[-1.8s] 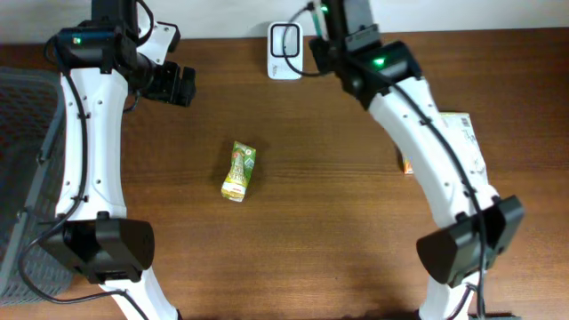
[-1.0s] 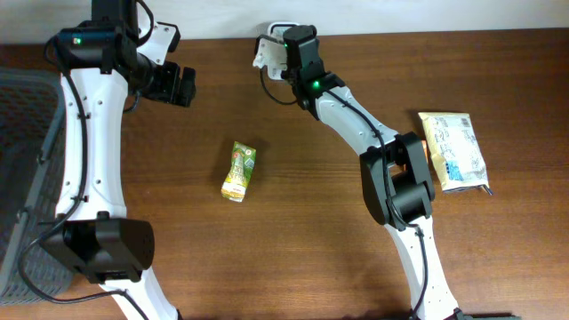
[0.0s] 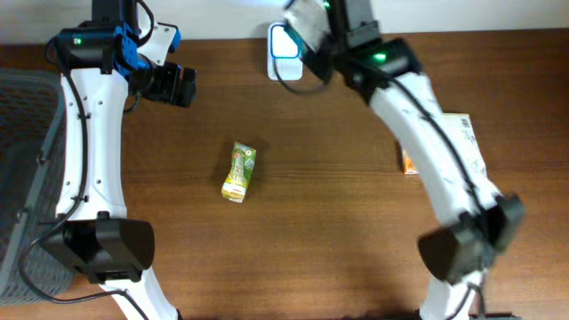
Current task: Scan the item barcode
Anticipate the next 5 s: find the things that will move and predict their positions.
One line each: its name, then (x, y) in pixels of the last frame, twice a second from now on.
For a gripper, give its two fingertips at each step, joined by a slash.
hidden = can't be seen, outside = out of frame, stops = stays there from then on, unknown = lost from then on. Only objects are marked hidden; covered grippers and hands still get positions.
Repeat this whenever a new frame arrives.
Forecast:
green snack packet: (238, 171) (238, 171) (238, 171) (239, 173) (249, 178) (327, 154) (329, 157) (327, 159) (328, 161) (328, 162) (322, 134)
teal tissue pack: (302, 37) (377, 111) (421, 156) stops
right gripper: (297, 46)/(315, 30) (371, 108)/(389, 101) (344, 137)/(351, 118) (225, 176)/(250, 176) (244, 184)/(259, 169) (302, 162)/(317, 144) (333, 159)/(341, 142) (327, 176)/(335, 151) (316, 178)/(336, 167) (315, 160)/(335, 149) (314, 142)/(329, 129)

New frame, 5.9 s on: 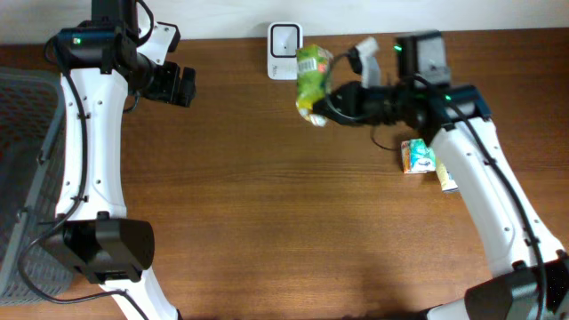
green snack packet: (312, 84) (300, 17) (302, 20) (332, 77) (390, 153) (404, 154) stops
teal tissue pack: (421, 156) (421, 156) (421, 156) (421, 156) (426, 156) (437, 156) stops
small orange pack: (413, 157) hidden (413, 157) (413, 157) (418, 158) (428, 158) stops
large white and yellow pouch: (453, 151) (453, 151) (453, 151) (453, 151) (458, 151) (466, 150) stops
left gripper: (192, 71)/(188, 105) (192, 71)/(188, 105) (192, 71)/(188, 105) (192, 71)/(188, 105) (192, 71)/(188, 105) (192, 71)/(188, 105) (192, 71)/(188, 105) (192, 71)/(188, 105) (189, 71)/(184, 106) (161, 139)/(194, 157) (147, 191)/(203, 198)
right gripper: (313, 110)/(318, 94) (292, 27)/(312, 25) (292, 27)/(316, 28) (322, 83)/(346, 84) (379, 155)/(403, 154) (425, 148)/(449, 150) (421, 166)/(465, 163) (399, 186)/(453, 178) (392, 195)/(443, 187) stops

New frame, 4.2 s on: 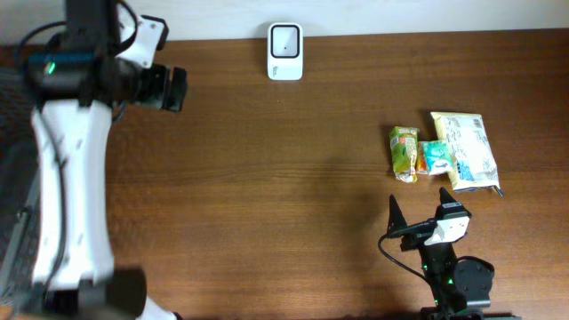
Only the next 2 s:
left gripper: (183, 71)/(178, 109) (147, 184)/(204, 189) (148, 196)/(203, 204) stops

